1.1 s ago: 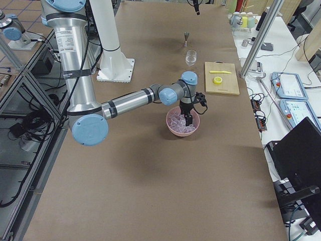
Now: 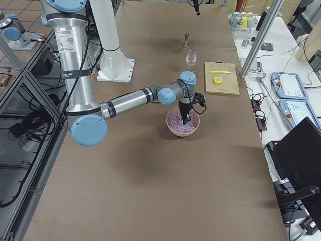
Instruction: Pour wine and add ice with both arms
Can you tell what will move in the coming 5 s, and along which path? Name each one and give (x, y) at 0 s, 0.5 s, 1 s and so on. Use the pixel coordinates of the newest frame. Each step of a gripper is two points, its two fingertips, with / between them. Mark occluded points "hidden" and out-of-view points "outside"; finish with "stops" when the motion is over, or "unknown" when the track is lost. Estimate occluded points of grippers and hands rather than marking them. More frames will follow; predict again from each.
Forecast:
clear ice cube: (187, 123) (191, 102) (195, 82) (197, 63) (194, 56) (192, 52) (191, 52) (191, 55) (191, 58) hidden hidden
robot's left gripper: (192, 1)/(193, 7) outside/(193, 7) outside/(195, 1) outside outside outside outside outside outside outside outside
robot's right gripper: (184, 121)/(185, 124) (189, 97)/(191, 100) (193, 74)/(194, 77) (196, 61)/(196, 64) (197, 49)/(197, 53) (195, 48)/(194, 51) (194, 48)/(194, 51) (195, 42)/(194, 53) (202, 41)/(200, 53) (210, 59)/(210, 72) (211, 98)/(215, 111)

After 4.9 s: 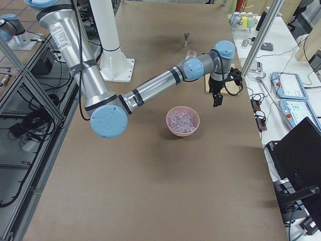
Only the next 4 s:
robot's right gripper: (211, 91)/(215, 104) (202, 124)/(208, 139) (185, 149)/(187, 166) (177, 164)/(178, 183) (187, 158)/(186, 176) (189, 155)/(188, 173) stops

